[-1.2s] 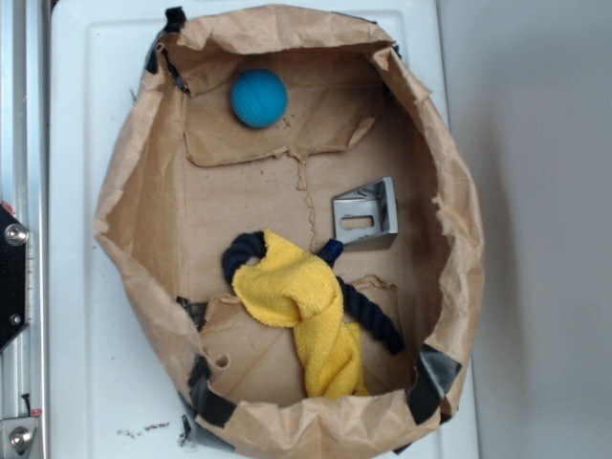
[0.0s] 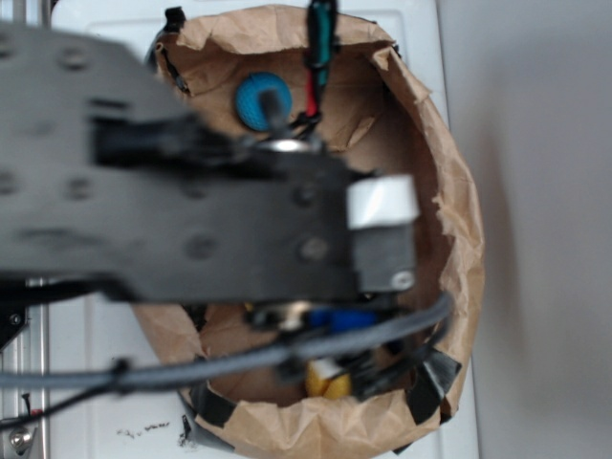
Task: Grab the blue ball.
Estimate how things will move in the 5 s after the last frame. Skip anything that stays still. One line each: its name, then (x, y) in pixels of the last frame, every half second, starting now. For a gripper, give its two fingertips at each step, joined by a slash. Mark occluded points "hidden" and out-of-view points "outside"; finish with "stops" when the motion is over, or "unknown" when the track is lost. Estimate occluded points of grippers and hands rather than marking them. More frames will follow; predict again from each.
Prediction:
black robot gripper: (282, 215)/(330, 301) (393, 203)/(417, 289) (382, 175)/(410, 263) (233, 130)/(294, 220) (250, 120)/(308, 204) (264, 125)/(320, 205) (268, 153)/(320, 225) (253, 63)/(307, 134) (238, 69)/(293, 131) (225, 73)/(285, 123) (221, 85)/(294, 117)

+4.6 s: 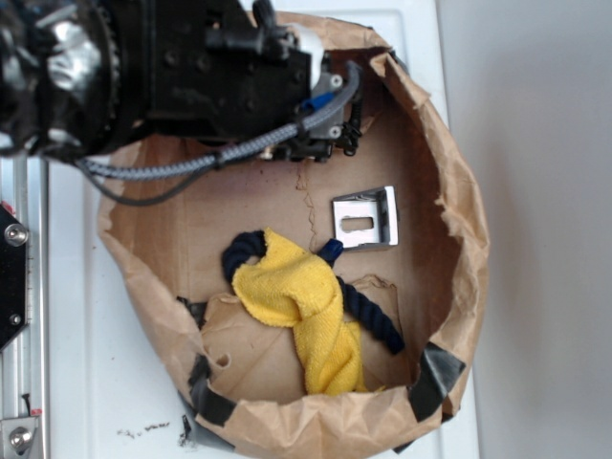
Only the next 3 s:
blue ball: hidden (260, 90) (273, 96) (284, 95) (289, 92) hidden (254, 138)
black robot gripper: (222, 75)/(285, 122) (220, 88)/(296, 116) (231, 102)/(313, 113) (244, 107)/(325, 110) (255, 116)/(321, 120) (255, 124)/(297, 138) (246, 124)/(272, 148)

